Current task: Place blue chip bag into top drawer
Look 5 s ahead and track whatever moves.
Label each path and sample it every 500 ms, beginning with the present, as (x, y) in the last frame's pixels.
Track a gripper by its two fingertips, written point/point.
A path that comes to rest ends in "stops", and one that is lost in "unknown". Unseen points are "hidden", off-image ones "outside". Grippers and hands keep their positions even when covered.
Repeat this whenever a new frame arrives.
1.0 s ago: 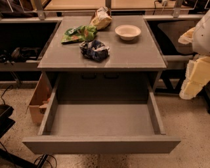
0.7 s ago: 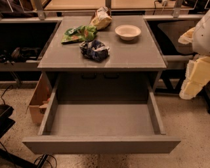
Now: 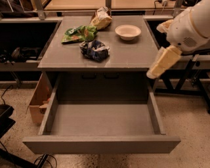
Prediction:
blue chip bag: (94, 51) (94, 51) (94, 51) (94, 51) (94, 51) (94, 51) (93, 52) (92, 53) (92, 53) (98, 44) (106, 38)
robot gripper with yellow fingers: (150, 76)/(158, 28) (127, 53)/(139, 13) (116, 47)/(131, 11) (106, 51)/(121, 18) (92, 54)/(105, 28) (84, 55)/(94, 35) (84, 53)/(90, 40) (84, 51)/(87, 45) (84, 50)/(85, 47) (91, 38)/(92, 35) (99, 29)/(99, 25)

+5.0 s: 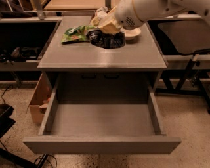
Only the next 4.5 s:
blue chip bag: (106, 38) (105, 56) (97, 76) (89, 93) (88, 97) (89, 101) (92, 112) (94, 119) stops
robot gripper with yellow fingers: (99, 29)/(99, 25) (99, 45)/(99, 42) (94, 67)/(94, 63) (87, 86)/(87, 83) (86, 90)/(86, 87) (86, 92)/(86, 85) (88, 100)/(89, 79) (92, 101)/(94, 68) (102, 90)/(103, 48) (131, 68)/(127, 13)

